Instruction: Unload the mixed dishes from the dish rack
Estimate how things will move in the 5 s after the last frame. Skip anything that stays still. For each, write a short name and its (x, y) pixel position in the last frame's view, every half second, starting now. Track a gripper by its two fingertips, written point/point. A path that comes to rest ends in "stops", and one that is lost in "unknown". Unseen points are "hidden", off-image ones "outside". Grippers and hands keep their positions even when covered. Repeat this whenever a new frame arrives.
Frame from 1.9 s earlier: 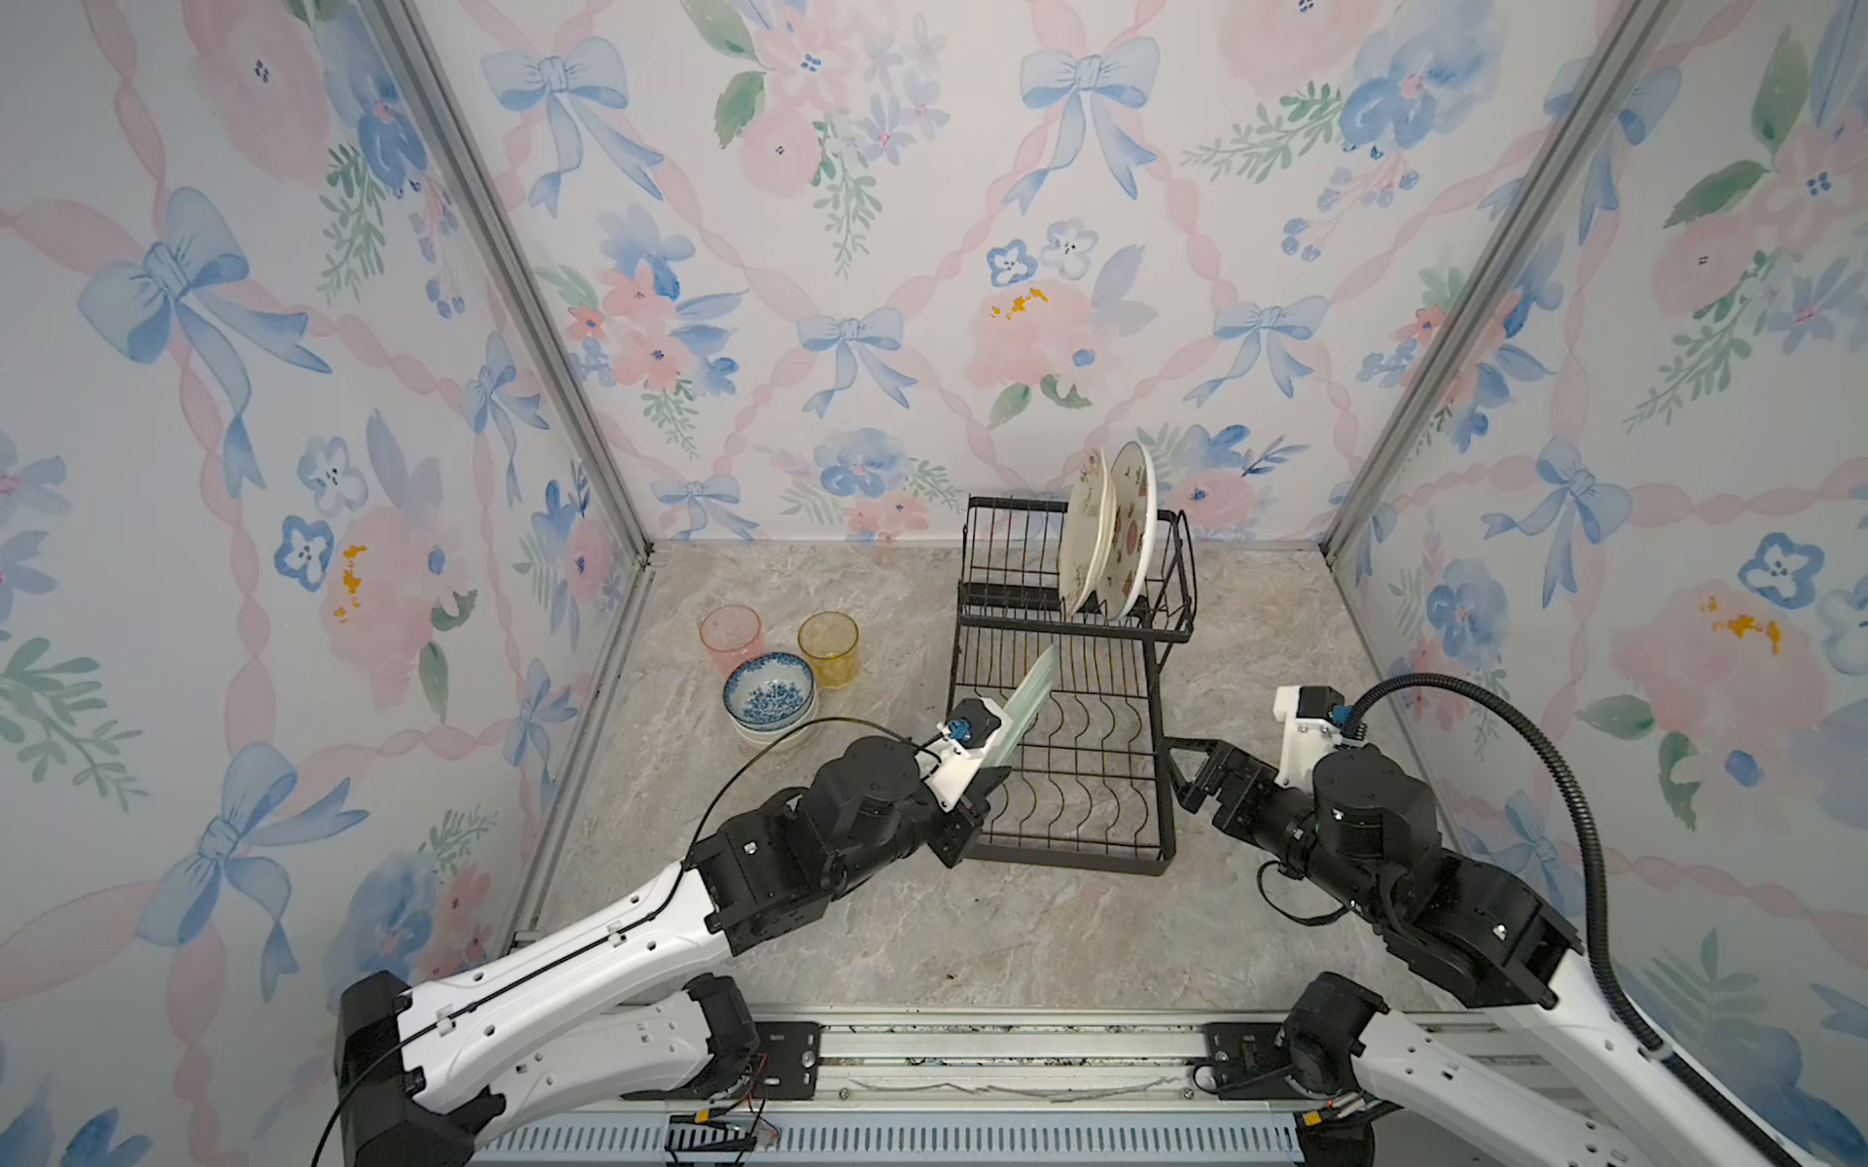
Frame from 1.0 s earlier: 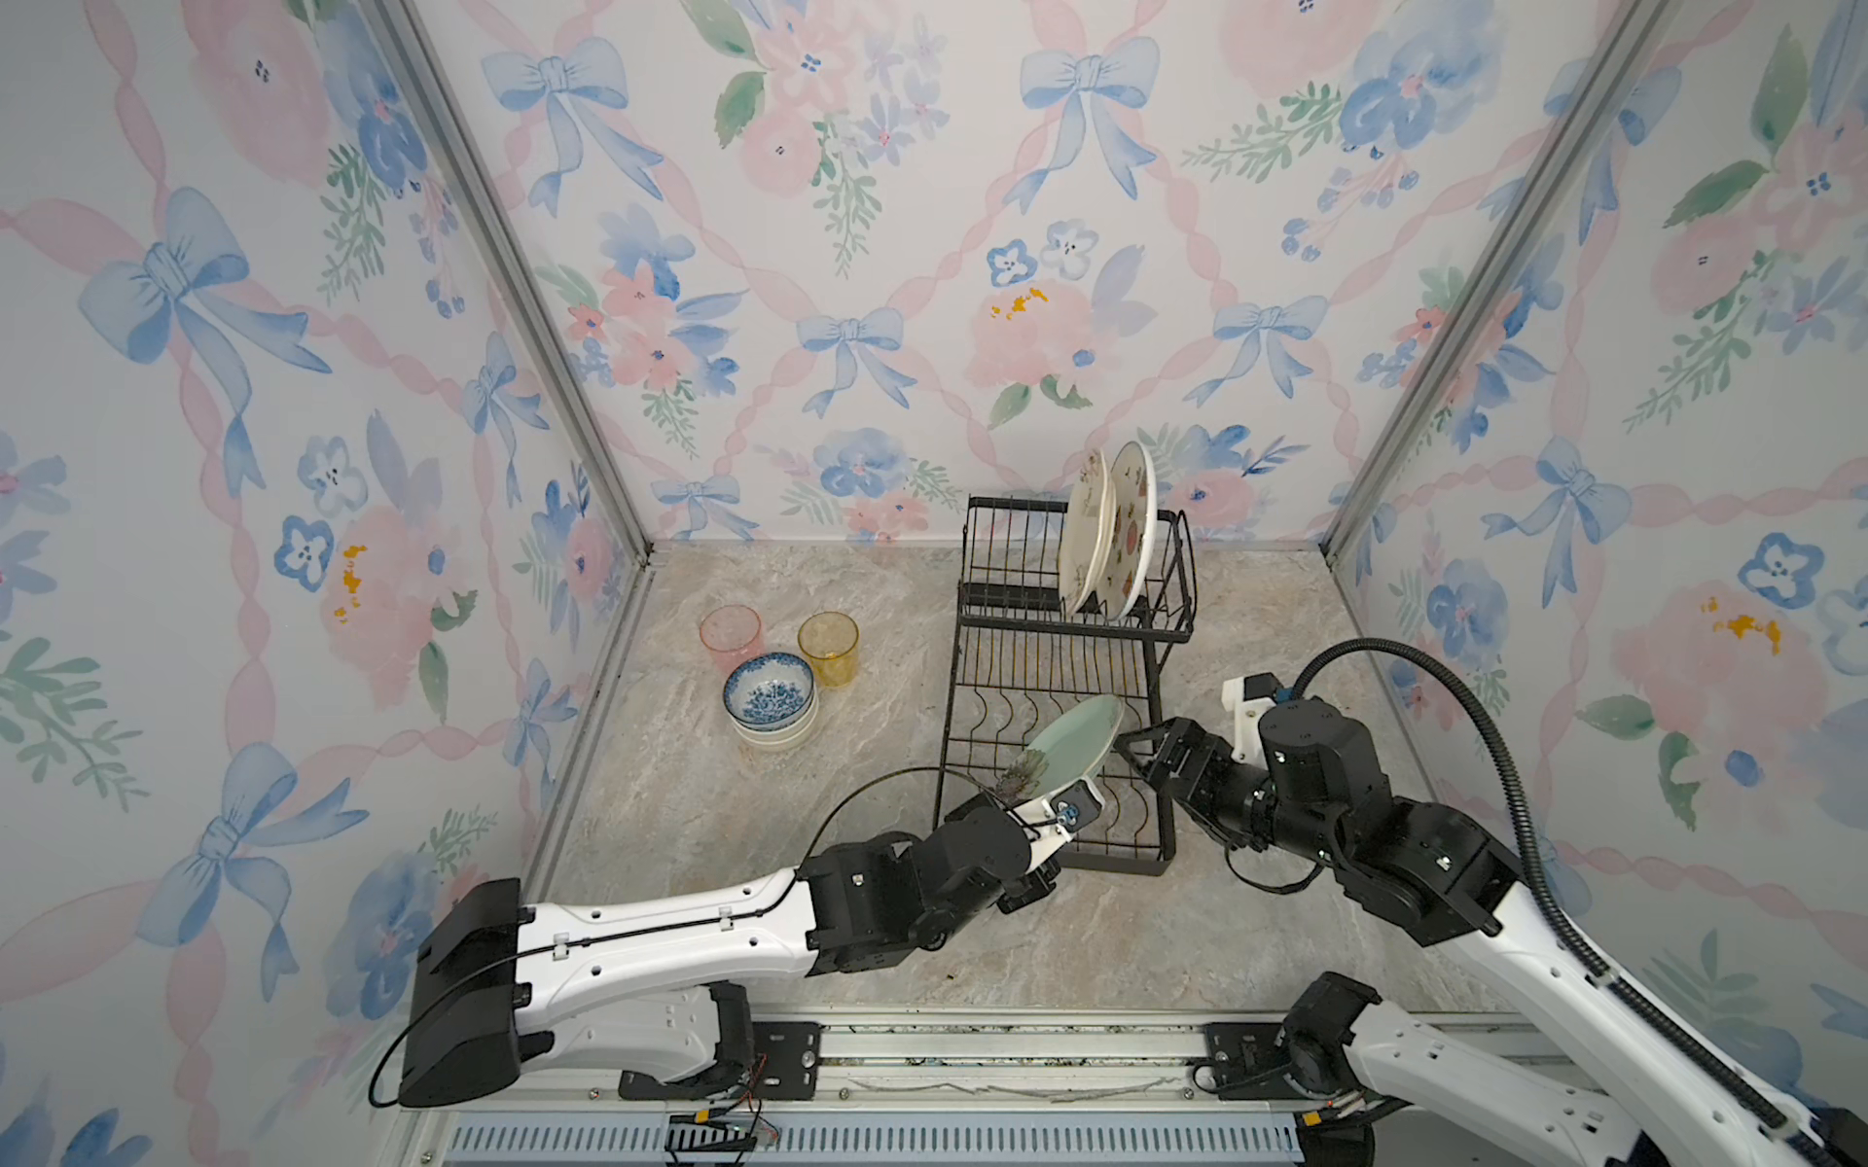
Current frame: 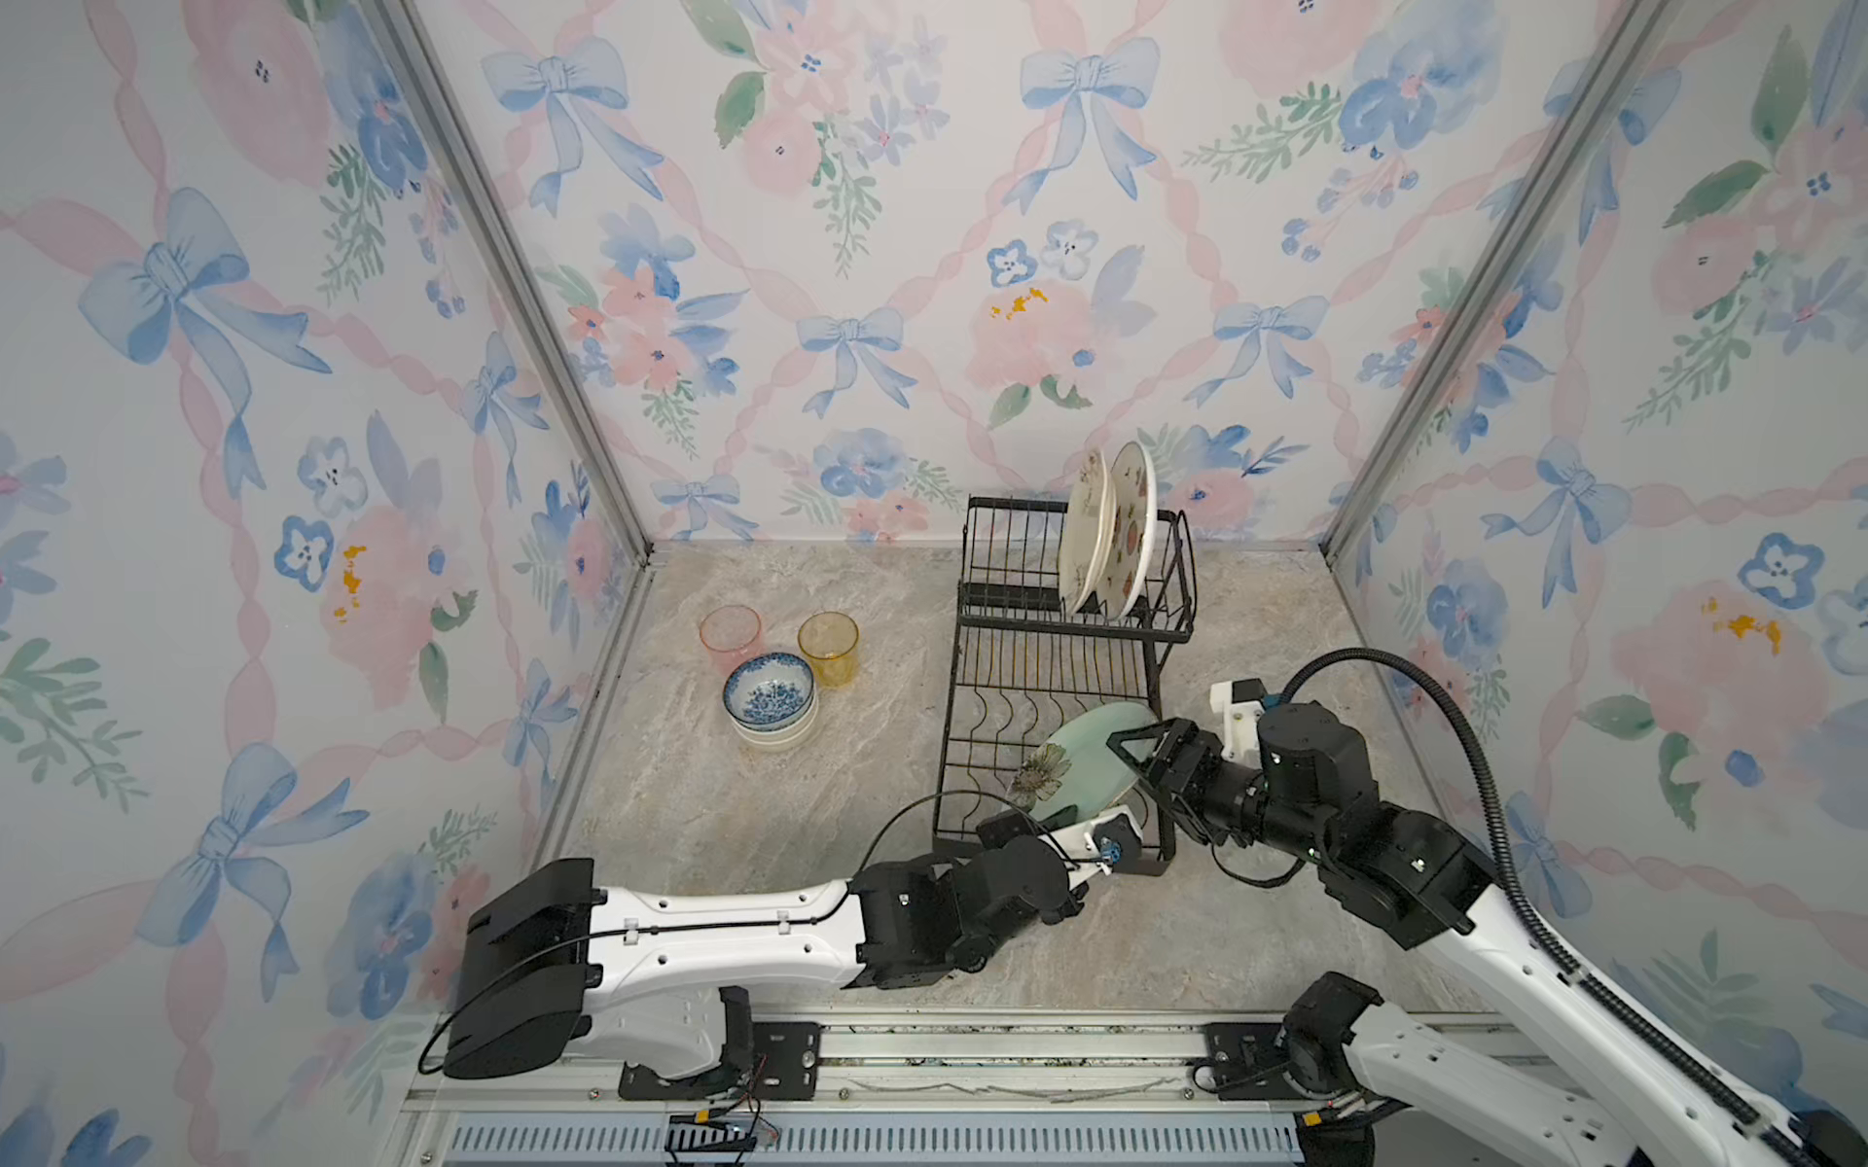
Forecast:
green plate with flower: (1089, 764) (1085, 758) (1083, 757) (1081, 755) (1082, 757) (1095, 761) (1163, 785) (1235, 794) (1278, 776) (1284, 761) (1293, 756)
robot's left gripper: (1075, 809)/(1080, 820) (1080, 806)/(1086, 816) (1076, 802)/(1081, 812) (1071, 801)/(1078, 817) (1058, 769)/(1094, 828) (1046, 761)/(1095, 832) (1021, 764)/(1082, 835) (998, 760)/(1070, 826) (957, 752)/(1038, 813) stops
robot's right gripper: (1112, 738)/(1142, 777) (1113, 741)/(1130, 766) (1116, 748)/(1126, 765) (1117, 760)/(1126, 774) (1123, 774)/(1130, 782) (1133, 777)/(1139, 784) (1203, 788)/(1210, 796) (1274, 814)/(1280, 823) (1312, 800)/(1317, 811) (1320, 784)/(1324, 794) (1324, 778)/(1328, 788)

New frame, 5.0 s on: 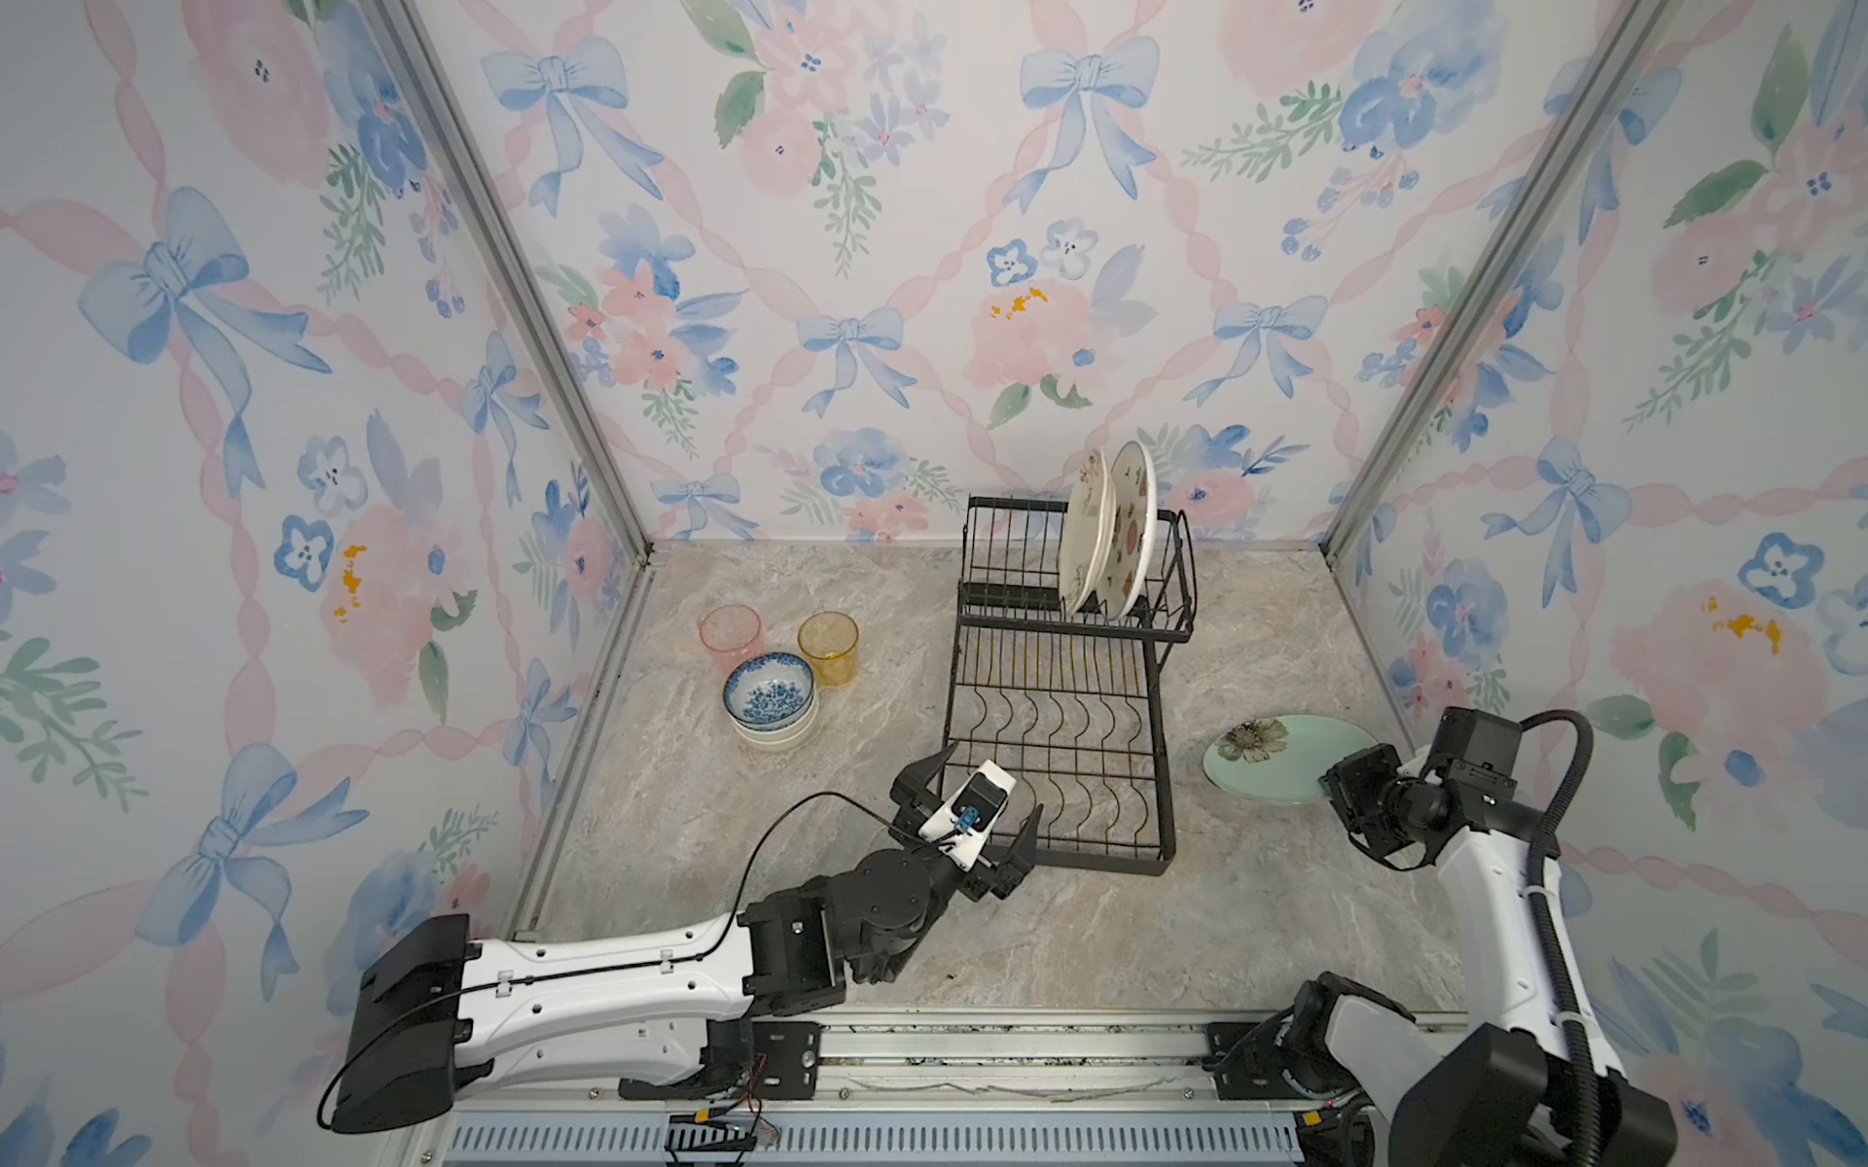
robot's left gripper: (960, 745)/(1038, 806) (955, 743)/(1035, 802) (950, 744)/(1030, 803) (943, 746)/(1023, 804) (931, 746)/(1013, 802) (942, 751)/(1021, 809) (944, 754)/(1024, 809) (971, 742)/(1053, 797) (1014, 649)/(1105, 690) (1045, 581)/(1126, 612) (1056, 567)/(1120, 591)
robot's right gripper: (1324, 778)/(1328, 788) (1317, 785)/(1322, 794) (1312, 793)/(1322, 811) (1302, 795)/(1322, 825) (1294, 802)/(1328, 849) (1281, 758)/(1326, 813) (1219, 746)/(1270, 787) (1216, 736)/(1263, 773) (1209, 744)/(1248, 770) (1210, 756)/(1250, 779) (1221, 770)/(1264, 794)

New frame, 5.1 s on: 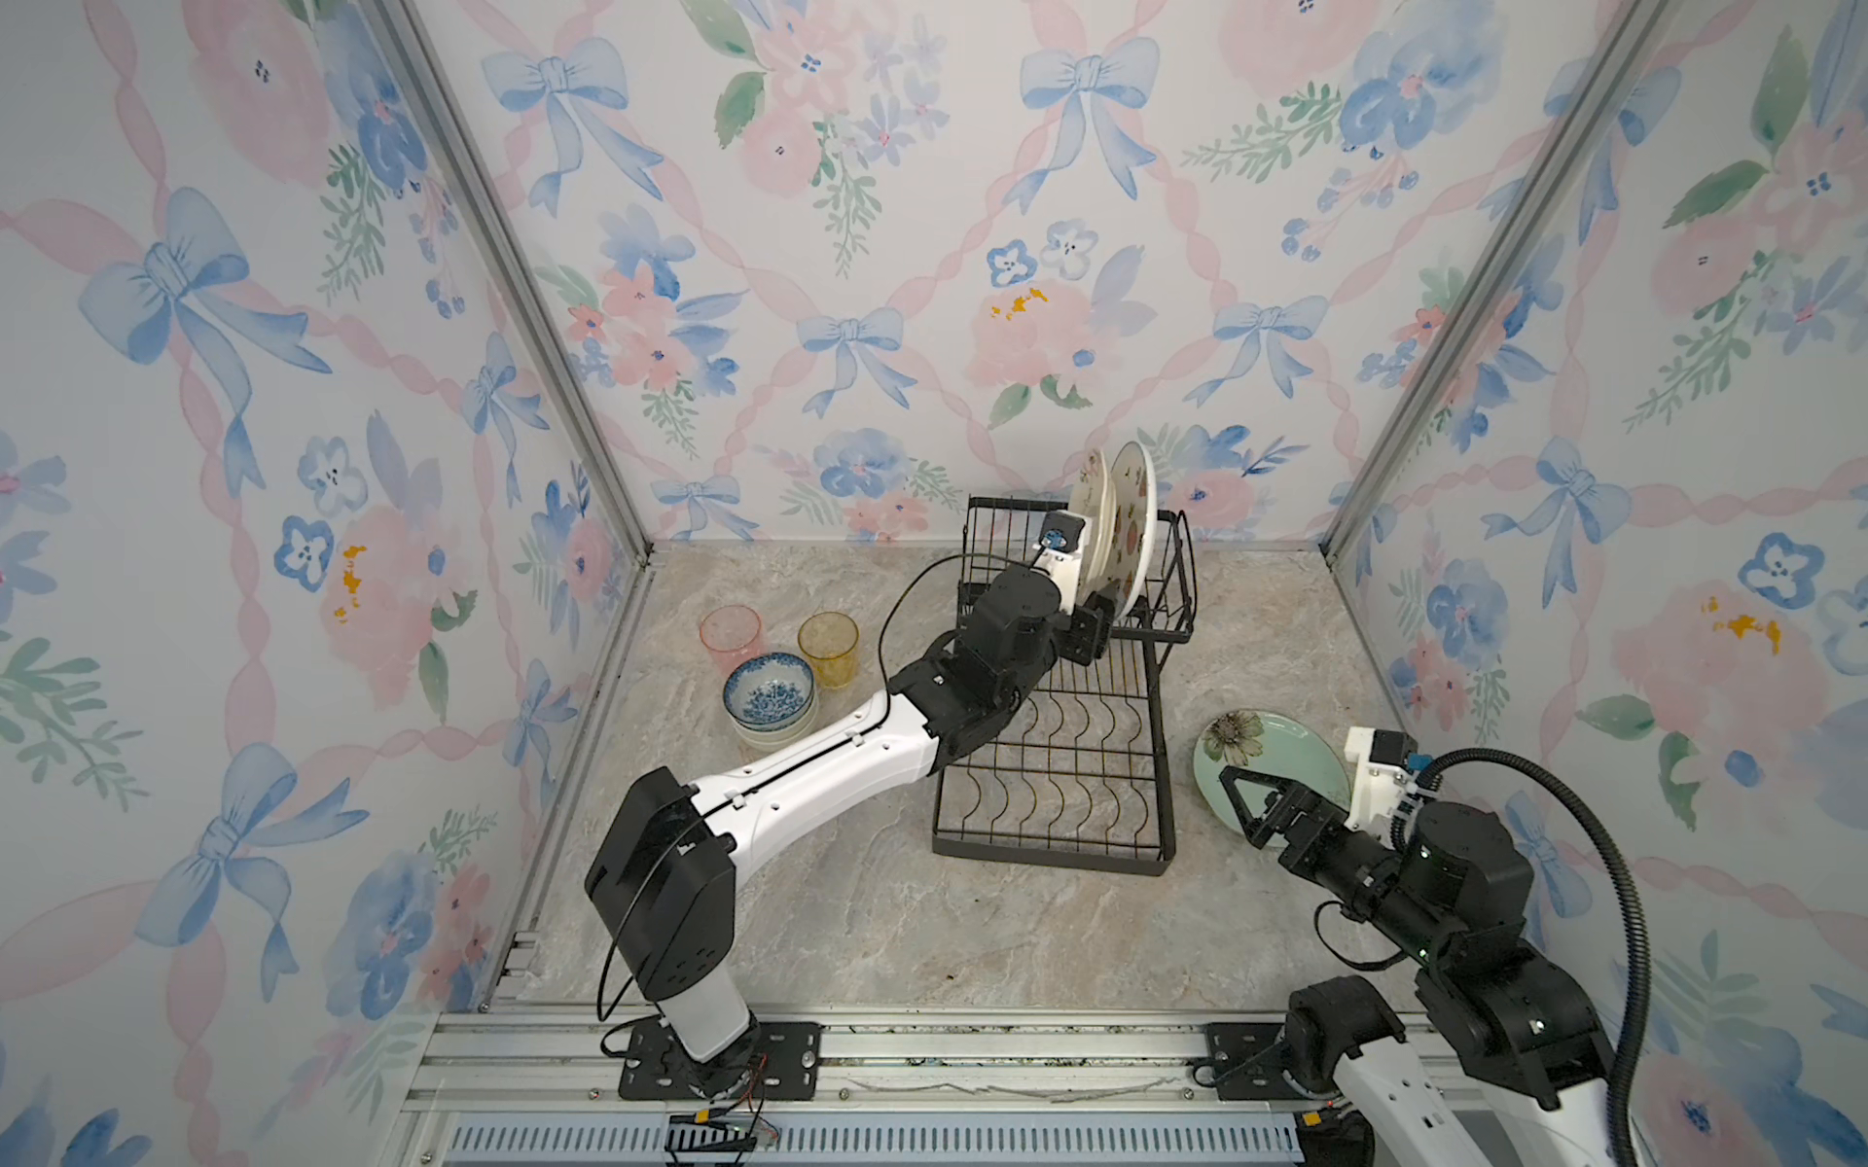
cream floral plate: (1086, 531) (1086, 531) (1086, 531) (1088, 529) (1089, 528) (1090, 518) (1076, 486) (1059, 488) (1057, 555) (1025, 659) (1022, 718)
robot's left gripper: (1057, 563)/(1117, 584) (1072, 557)/(1119, 574) (1078, 553)/(1105, 563) (1087, 552)/(1099, 557) (1090, 553)/(1098, 556) (1091, 544)/(1099, 547) (1083, 524)/(1091, 527) (1056, 516)/(1065, 520) (1054, 620)/(1064, 625) (1005, 717)/(1013, 724) (1013, 766)/(1019, 773)
robot's right gripper: (1222, 771)/(1265, 795) (1229, 785)/(1275, 810) (1228, 791)/(1279, 815) (1229, 792)/(1281, 817) (1231, 799)/(1288, 826) (1233, 800)/(1291, 826) (1234, 805)/(1292, 832) (1229, 802)/(1288, 831) (1219, 792)/(1273, 820) (1222, 792)/(1276, 818) (1215, 786)/(1260, 822)

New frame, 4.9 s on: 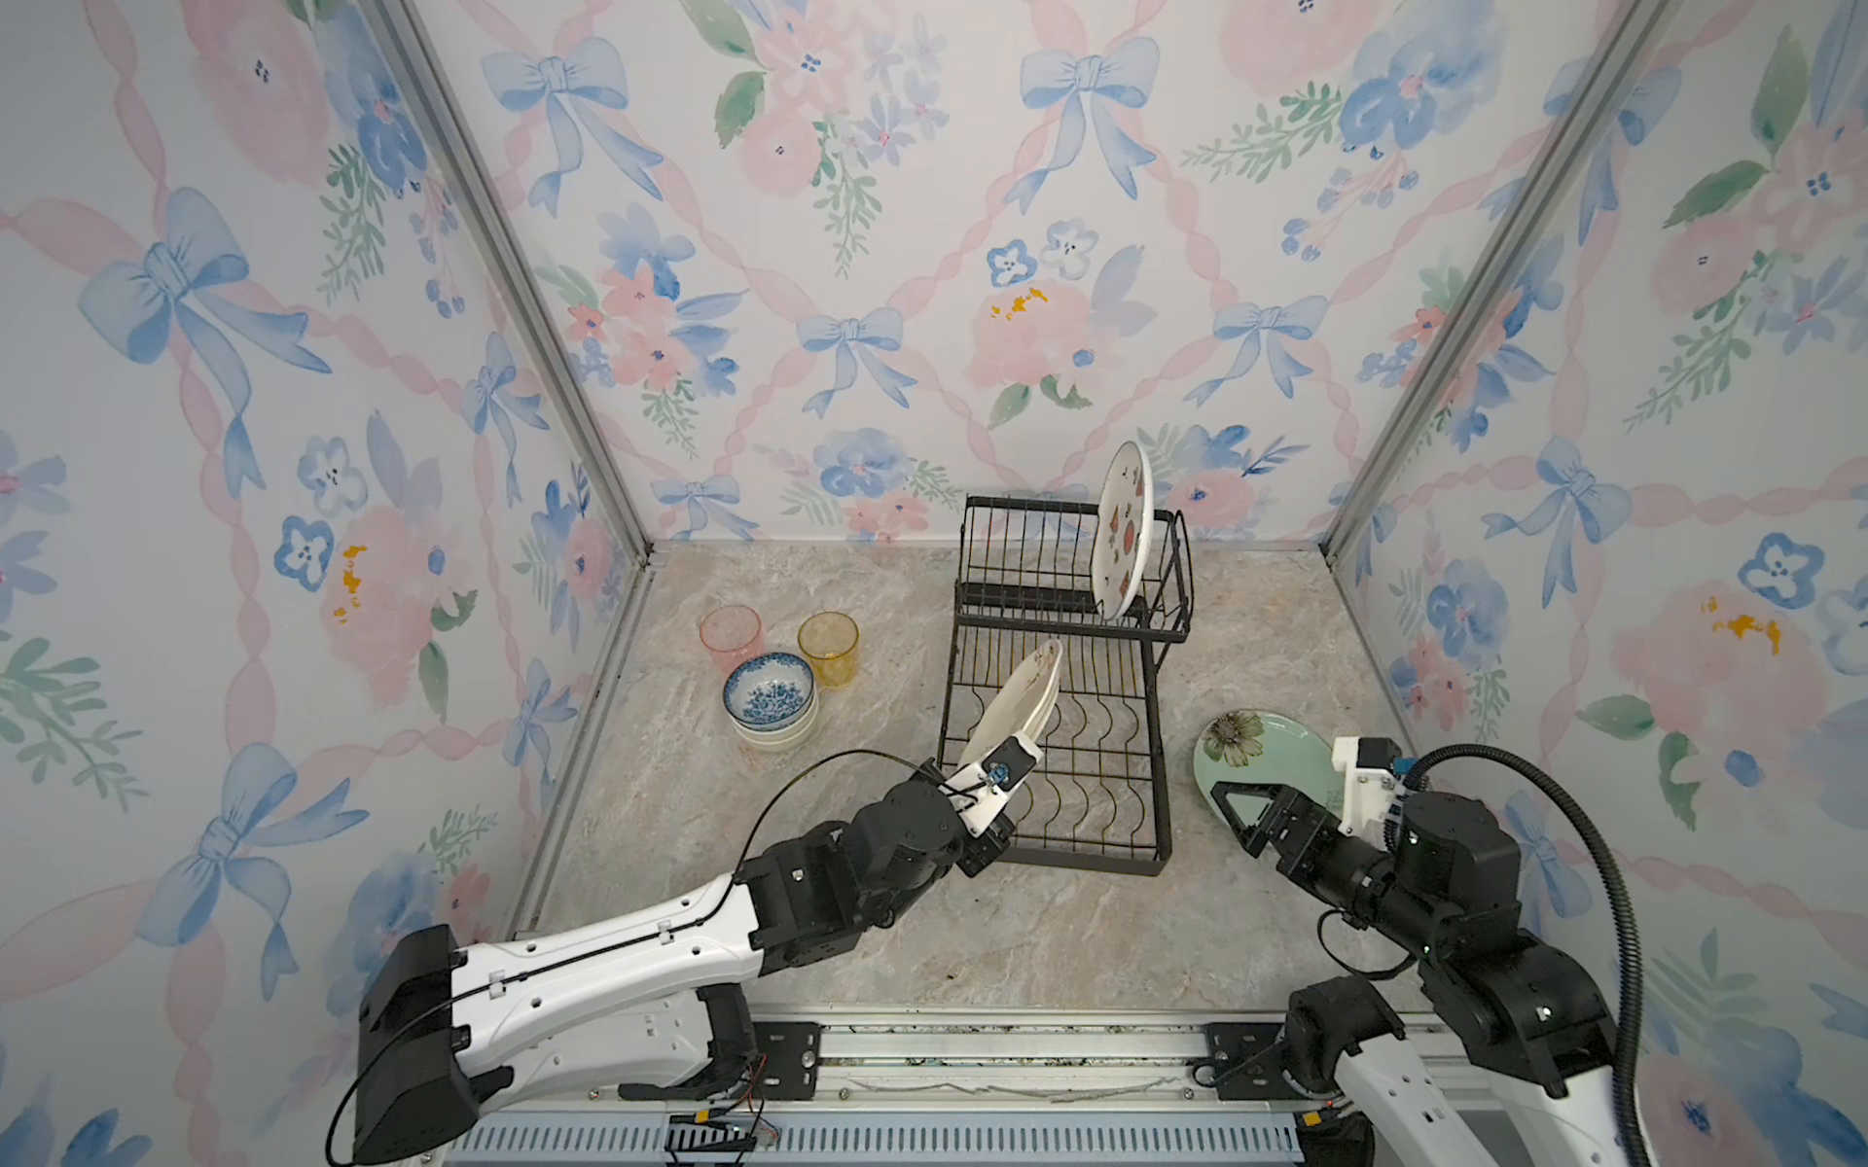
cream floral plate: (1016, 709) (1048, 753) (1068, 773) (1097, 788) (1110, 783) (1117, 777) (1118, 771) (1120, 769) (1123, 768) (1123, 775) (1135, 777)
robot's left gripper: (1007, 760)/(1014, 767) (1042, 799)/(1048, 807) (1064, 818)/(1068, 826) (1094, 828)/(1097, 836) (1107, 824)/(1110, 832) (1111, 822)/(1114, 831) (1113, 819)/(1117, 827) (1109, 819)/(1112, 827) (1094, 766)/(1133, 831) (1090, 762)/(1136, 833) (1064, 769)/(1116, 843)
robot's right gripper: (1214, 788)/(1261, 821) (1193, 768)/(1232, 811) (1168, 754)/(1206, 800) (1155, 750)/(1190, 800) (1154, 747)/(1179, 788) (1143, 752)/(1160, 780) (1145, 759)/(1157, 777) (1149, 774)/(1158, 786) (1158, 778)/(1168, 789) (1167, 780)/(1176, 790) (1215, 780)/(1218, 783)

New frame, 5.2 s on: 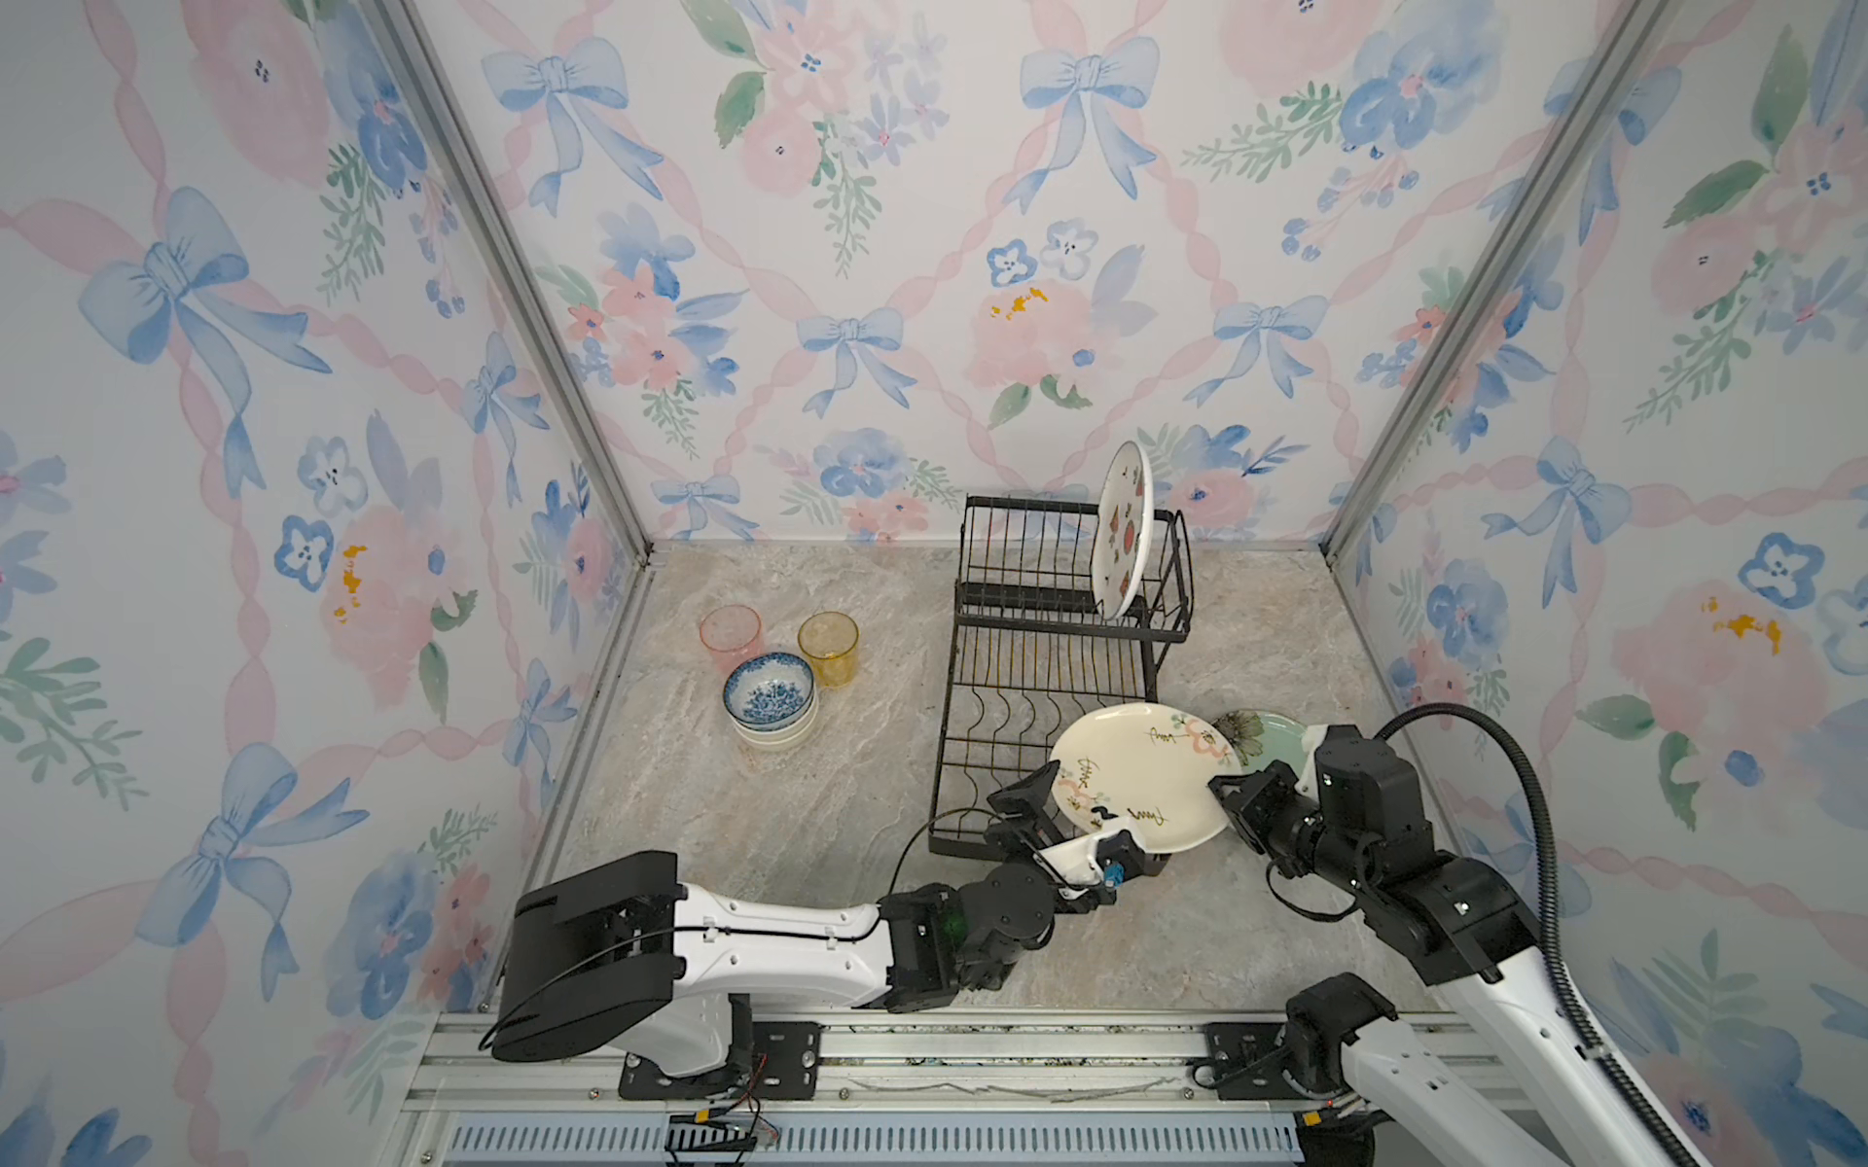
cream floral plate: (1144, 776) (1173, 782) (1204, 795) (1249, 781) (1278, 773) (1289, 776) (1288, 783) (1287, 791) (1277, 783) stops
robot's right gripper: (1211, 783)/(1214, 786) (1239, 791)/(1241, 794) (1270, 807)/(1272, 811) (1322, 807)/(1323, 811) (1343, 803)/(1344, 808) (1361, 809)/(1362, 814) (1356, 806)/(1357, 810) (1353, 811)/(1355, 815) (1342, 792)/(1359, 825) (1331, 776)/(1355, 824) (1301, 744)/(1337, 794)

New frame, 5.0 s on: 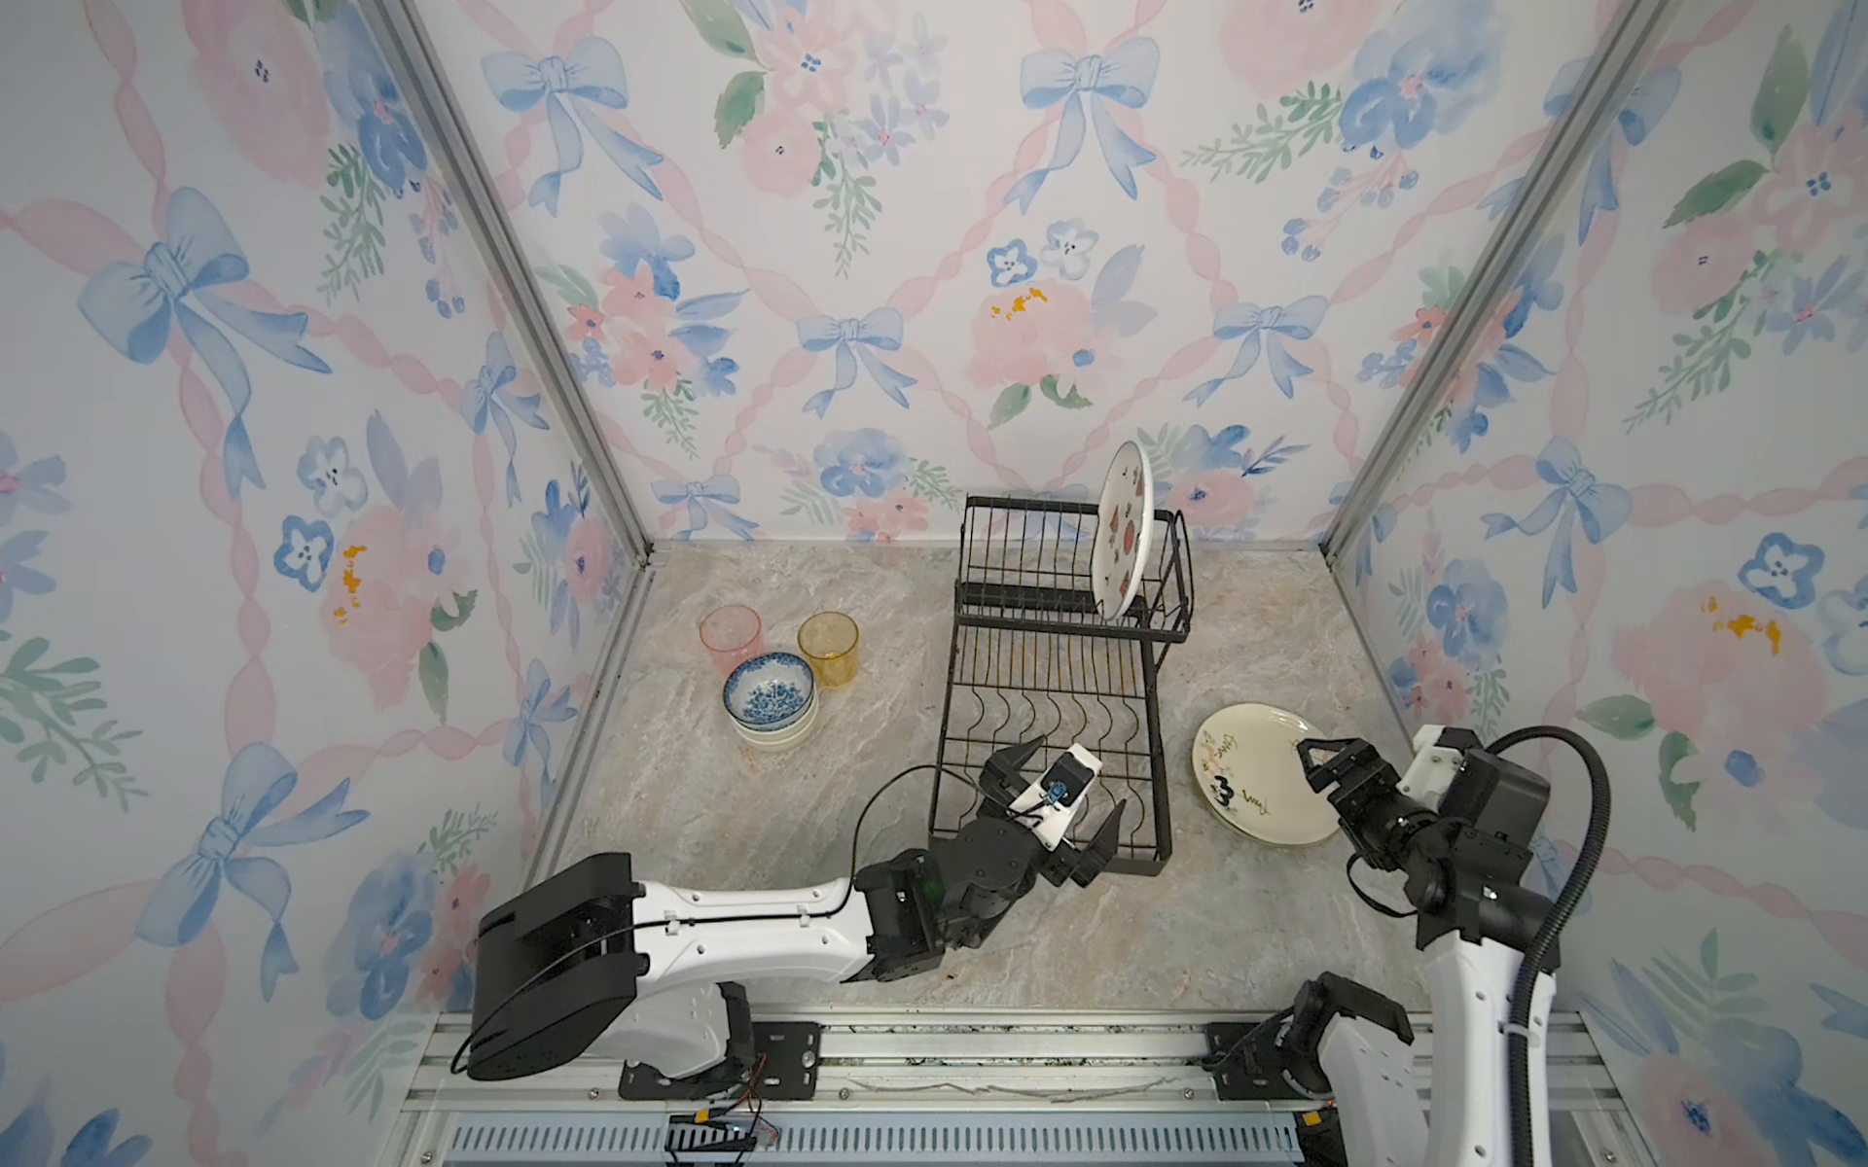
white plate with red pattern: (1124, 528) (1124, 528) (1122, 527) (1118, 525) (1118, 525) (1120, 525) (1123, 525) (1125, 524) (1127, 520) (1115, 512) (1086, 501)
black wire dish rack: (1062, 683) (1062, 683) (1062, 683) (1062, 683) (1062, 683) (1062, 683) (1062, 683) (1062, 683) (1062, 683) (1052, 678) (1027, 665)
robot's left gripper: (1047, 739)/(1121, 801) (1103, 646)/(1188, 695) (1126, 609)/(1186, 637) (1139, 578)/(1181, 596) (1141, 577)/(1196, 603) (1120, 584)/(1178, 608) (1125, 554)/(1162, 568) (1136, 547)/(1150, 553) (1137, 544)/(1148, 548) (1136, 544)/(1147, 548) (1097, 527)/(1107, 531)
robot's right gripper: (1301, 744)/(1337, 794) (1255, 765)/(1295, 799) (1243, 799)/(1283, 839) (1246, 814)/(1290, 854) stops

